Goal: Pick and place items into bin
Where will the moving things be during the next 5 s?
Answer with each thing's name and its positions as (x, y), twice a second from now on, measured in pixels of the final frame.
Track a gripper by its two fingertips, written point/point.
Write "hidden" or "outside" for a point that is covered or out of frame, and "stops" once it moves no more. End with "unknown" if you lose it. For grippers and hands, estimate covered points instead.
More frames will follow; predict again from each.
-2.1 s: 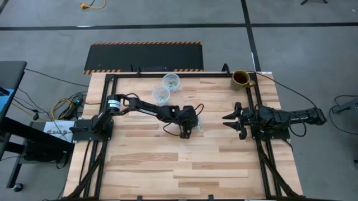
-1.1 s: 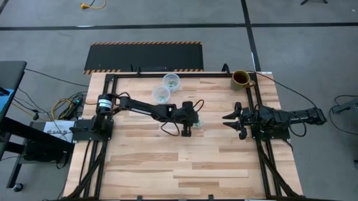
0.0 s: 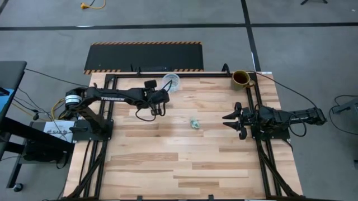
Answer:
robot's left gripper: (159, 95)/(159, 95) (160, 92)/(161, 94) (168, 96)/(168, 99) (188, 107)/(187, 110) (195, 113)/(195, 116) (201, 120)/(202, 123) (197, 124)/(197, 128) stops

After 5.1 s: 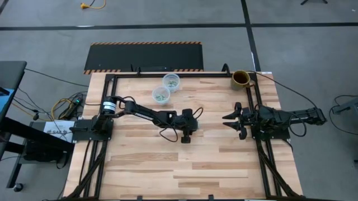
robot's left gripper: (197, 126)/(197, 130) (194, 127)/(194, 131) (197, 123)/(197, 127) (197, 125)/(197, 129) (198, 126)/(198, 130) (199, 125)/(198, 129) (200, 127)/(199, 129) (199, 128)/(199, 128) (198, 129)/(198, 130) (196, 131)/(197, 135) (195, 133)/(195, 133)

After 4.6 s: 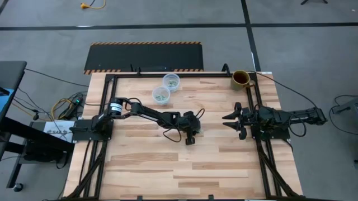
robot's left gripper: (196, 132)/(196, 135) (196, 133)/(196, 133) (202, 125)/(202, 125) (178, 103)/(178, 103) (163, 90)/(163, 90) (165, 88)/(167, 91) (191, 118)/(190, 123) (195, 125)/(195, 129) (195, 129)/(196, 133) (204, 132)/(204, 132) (210, 106)/(210, 106)

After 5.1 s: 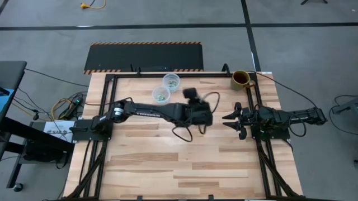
robot's left gripper: (201, 100)/(201, 100) (169, 89)/(169, 89) (160, 92)/(160, 92) (162, 89)/(163, 91) (167, 77)/(171, 83) (151, 81)/(153, 86) (139, 91)/(141, 96) (139, 112)/(137, 117) (139, 108)/(139, 114) stops

